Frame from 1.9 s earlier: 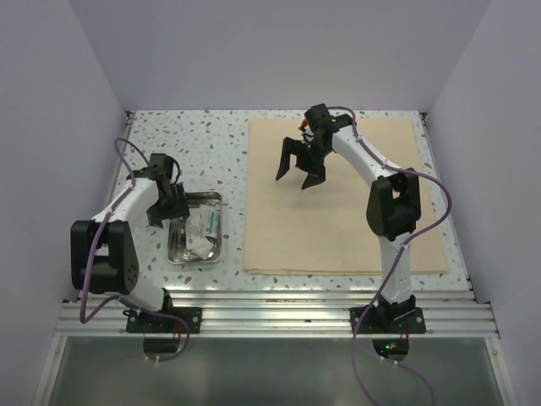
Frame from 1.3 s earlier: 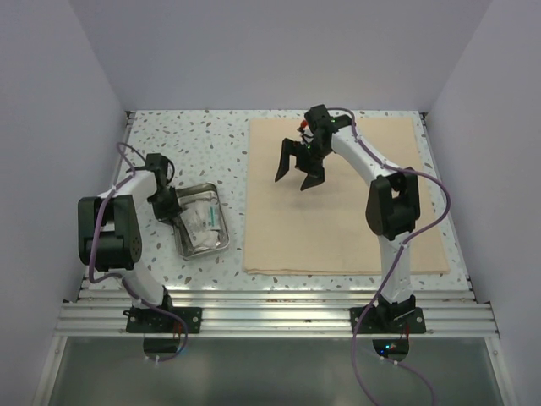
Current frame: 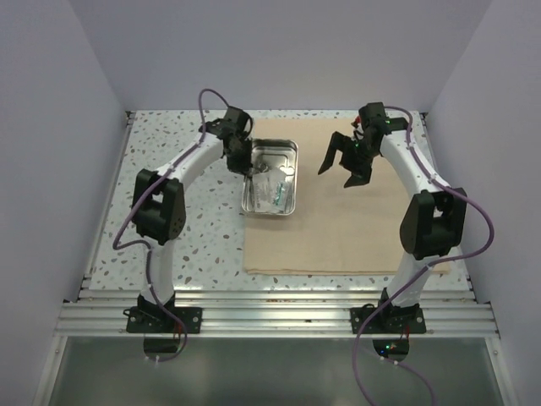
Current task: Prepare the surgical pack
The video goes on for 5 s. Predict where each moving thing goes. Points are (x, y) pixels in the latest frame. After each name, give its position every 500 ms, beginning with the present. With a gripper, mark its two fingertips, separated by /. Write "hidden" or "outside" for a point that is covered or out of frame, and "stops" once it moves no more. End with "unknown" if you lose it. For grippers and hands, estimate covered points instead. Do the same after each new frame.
steel tray of surgical supplies: (270, 178) (292, 198) (293, 199) (293, 200) (293, 193) (331, 184) (341, 184) (340, 184) (328, 184) (304, 183) (301, 183)
beige wrapping cloth: (341, 196) (341, 196) (341, 196) (341, 196) (341, 196) (341, 196) (341, 196) (340, 196) (326, 198) (301, 200) (294, 200)
robot's left gripper: (250, 175)/(251, 175) (275, 194)/(276, 194) (263, 191)/(277, 192) (251, 215)/(251, 215) (254, 229)/(254, 229) (255, 229)/(255, 229) (254, 227)/(257, 228) (277, 233)/(277, 233) (246, 215)/(246, 215) (213, 184)/(213, 184) (226, 194)/(229, 193)
robot's right gripper: (320, 173)/(344, 186) (311, 185)/(332, 195) (311, 193)/(326, 199) (313, 197)/(318, 199) (317, 197)/(318, 198) (356, 191)/(356, 192) (357, 191)/(370, 201) (396, 193)/(408, 205) (367, 226)/(370, 228) (305, 245)/(309, 246) (351, 202)/(356, 205)

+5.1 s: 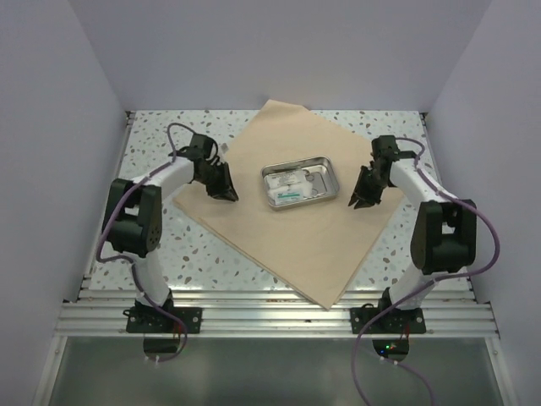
steel tray of surgical supplies: (300, 183) (287, 188) (282, 189) stops
beige wrapping cloth: (293, 200) (285, 204) (280, 205) stops
robot's left gripper: (235, 199)/(237, 198) (218, 204)/(218, 204) (203, 201)/(208, 197) (235, 202)/(237, 201) (243, 209)/(245, 208) (240, 209)/(245, 207) (214, 200)/(220, 197) (228, 199)/(233, 197) (242, 202)/(247, 199) stops
robot's right gripper: (350, 205)/(354, 207) (323, 237)/(327, 238) (311, 187)/(333, 193) (306, 182)/(325, 186) (296, 178)/(313, 181) (298, 179)/(321, 184) (317, 175)/(343, 179) (306, 182)/(330, 186) (297, 188)/(319, 192) (296, 192)/(318, 196) (294, 193)/(315, 197)

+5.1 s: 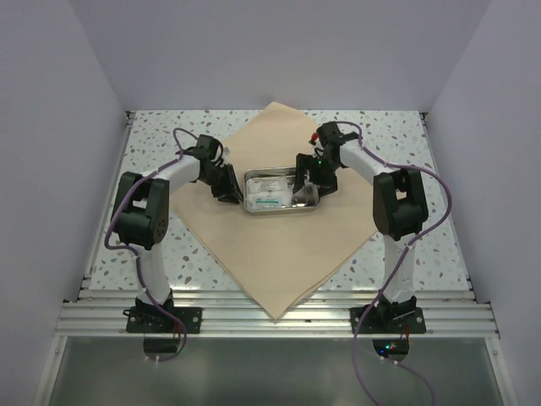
beige wrapping cloth: (280, 206) (280, 206) (280, 206) (280, 206) (280, 206) (280, 206) (280, 206) (280, 206) (280, 205) (280, 204) (280, 189)
robot's left gripper: (240, 202)/(245, 199) (236, 203)/(243, 200) (228, 199)/(235, 195) (228, 200)/(235, 196) (214, 199)/(222, 195) (210, 212)/(217, 208) (213, 211)/(220, 207) (211, 208)/(217, 204) (210, 209)/(217, 205) (211, 211)/(218, 207) (206, 201)/(213, 197)
robot's right gripper: (293, 193)/(315, 197) (293, 194)/(317, 198) (294, 192)/(317, 196) (289, 195)/(312, 198) (313, 186)/(340, 186) (300, 274)/(324, 273) (302, 291)/(320, 304) (297, 282)/(312, 298) (284, 285)/(299, 298) (283, 287)/(286, 289) (280, 221)/(280, 221)

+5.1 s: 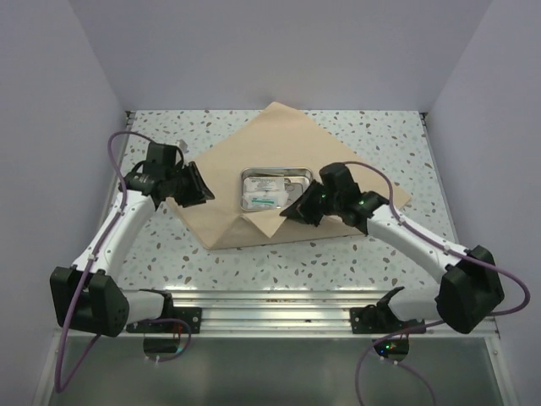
beige wrapping cloth: (280, 187) (279, 180) (279, 175) stops
robot's left gripper: (206, 200)/(213, 196) (208, 197)/(215, 194) (205, 193)/(212, 191) (202, 190)/(209, 188) (204, 192)/(210, 189) (207, 194)/(214, 191) (209, 193)/(215, 190) (210, 193)/(217, 191) (211, 195)/(217, 193) (215, 208)/(220, 206) (215, 207)/(219, 205)
robot's right gripper: (282, 215)/(282, 215) (278, 174)/(278, 174) (281, 162)/(281, 162) (286, 151)/(286, 151) (285, 154)/(285, 154) (285, 154)/(288, 158) (281, 134)/(288, 140) (264, 152)/(264, 152) (275, 164)/(275, 164) (274, 162)/(274, 162) (276, 166)/(276, 166)

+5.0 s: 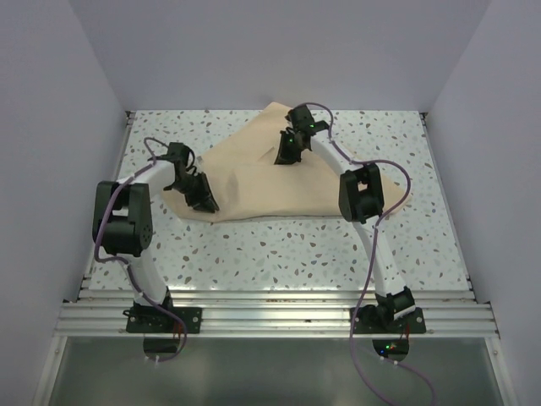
robot's left gripper: (215, 210)/(219, 208) (230, 210)/(231, 209) (215, 198)/(217, 197) (202, 216)/(203, 216) (222, 162)/(225, 161) (257, 147)/(257, 147) (279, 160)/(279, 160) stops
robot's right gripper: (276, 166)/(276, 166) (277, 166)/(277, 166) (277, 166)/(277, 166) (277, 167)/(278, 167) (285, 162)/(286, 162) (329, 157)/(330, 158) (345, 200)/(345, 200) (337, 211)/(337, 211) (340, 186)/(340, 186) (355, 210)/(355, 210) (376, 212)/(376, 212)

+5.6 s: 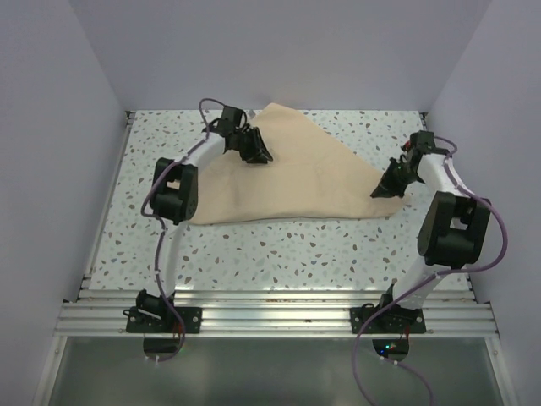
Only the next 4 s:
robot's left gripper: (267, 161)/(272, 159) (190, 141)/(206, 132) (149, 190)/(171, 174) (150, 198)/(164, 186) (161, 193)/(164, 190) (164, 190)/(164, 190) (167, 186)/(167, 186) stops
robot's right gripper: (372, 196)/(372, 196) (294, 166)/(294, 166) (242, 196)/(242, 196) (237, 192)/(237, 192) (237, 192)/(237, 192) (234, 208)/(234, 208) (234, 211)/(234, 211) (234, 186)/(234, 186) (259, 151)/(259, 151)

